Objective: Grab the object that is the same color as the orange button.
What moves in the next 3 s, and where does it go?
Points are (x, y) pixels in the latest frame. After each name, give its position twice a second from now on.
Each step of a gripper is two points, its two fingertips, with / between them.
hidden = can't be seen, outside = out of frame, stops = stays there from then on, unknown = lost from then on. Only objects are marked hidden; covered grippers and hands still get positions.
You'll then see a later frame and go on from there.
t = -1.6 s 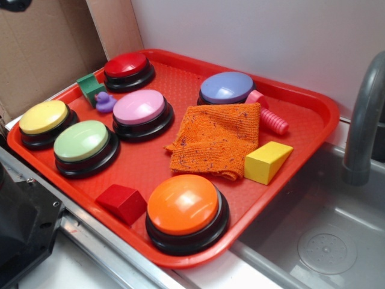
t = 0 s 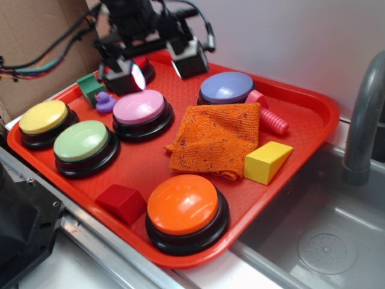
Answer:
orange cloth: (216, 140) (216, 140) (217, 141) (218, 141) (202, 126) (160, 89) (135, 66)
robot's right gripper: (141, 90)/(190, 74) (174, 136)/(220, 121) (183, 150)/(223, 139) (192, 149)/(215, 142) (191, 143)/(205, 140) (156, 79)/(169, 80) (108, 31)/(117, 34)

